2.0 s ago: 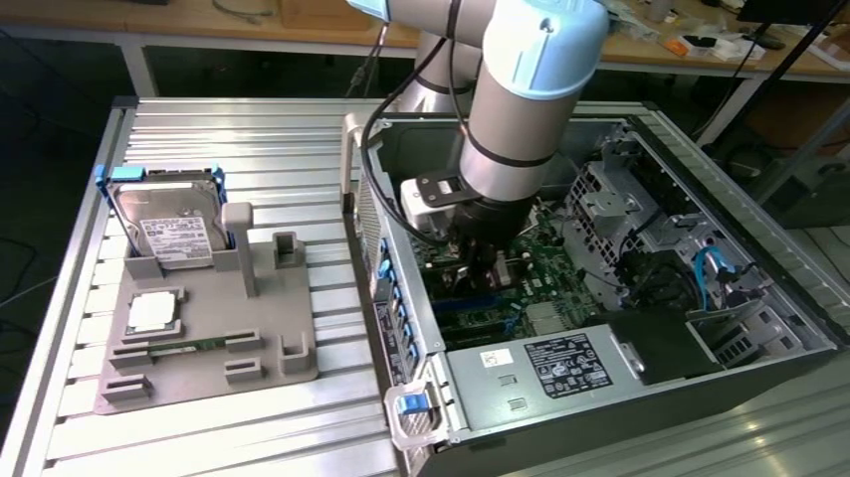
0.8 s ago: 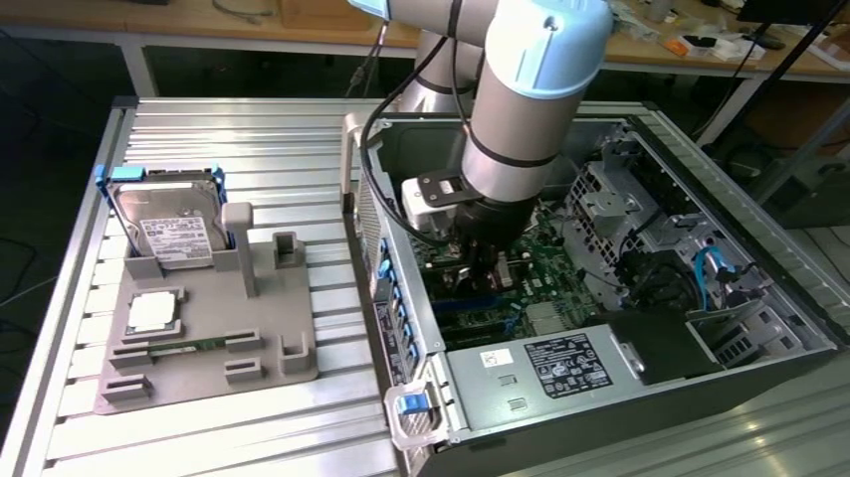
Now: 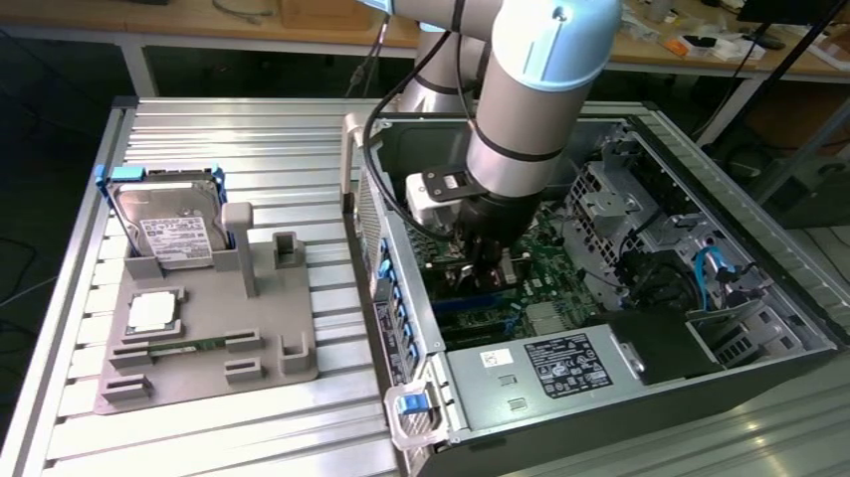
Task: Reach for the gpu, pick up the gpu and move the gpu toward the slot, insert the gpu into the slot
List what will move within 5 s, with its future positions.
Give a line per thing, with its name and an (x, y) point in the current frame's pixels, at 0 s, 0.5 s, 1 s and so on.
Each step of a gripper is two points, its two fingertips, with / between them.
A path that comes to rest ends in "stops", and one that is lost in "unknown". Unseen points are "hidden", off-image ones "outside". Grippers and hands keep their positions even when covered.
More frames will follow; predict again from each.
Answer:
graphics card: (469, 278) (474, 276) (480, 274) (488, 275) (489, 276) (487, 276) (486, 276) (485, 277) (481, 279) (478, 281) (476, 283)
gripper: (468, 275)/(473, 288) (471, 272)/(477, 284) (479, 272)/(484, 284) (487, 272)/(492, 284) (487, 273)/(492, 286) (487, 273)/(492, 286) (485, 274)/(490, 286) (484, 274)/(489, 287) (482, 275)/(487, 288) (477, 277)/(482, 290) (474, 278)/(478, 291)

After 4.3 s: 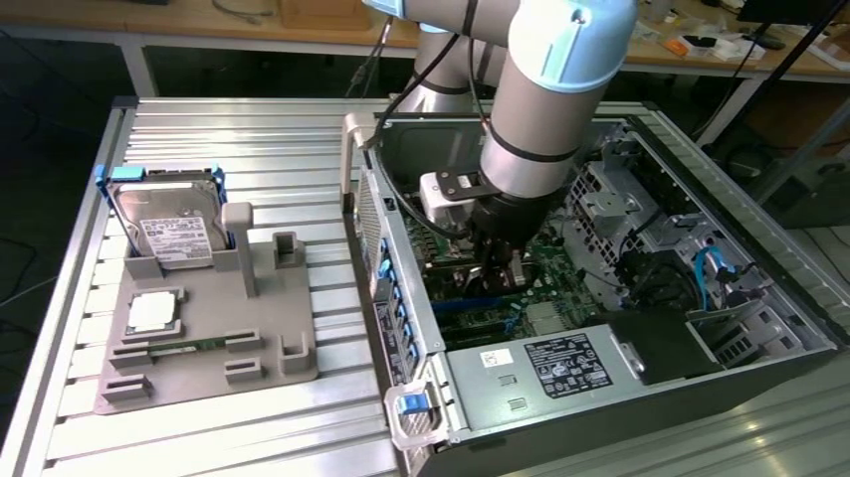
graphics card: (479, 280) (477, 282) (474, 284) (471, 287) (469, 289) (467, 291) stops
gripper: (479, 276)/(484, 289) (475, 278)/(480, 291) (472, 279)/(477, 292) (471, 278)/(476, 291) (468, 282)/(472, 295) (463, 284)/(469, 297) stops

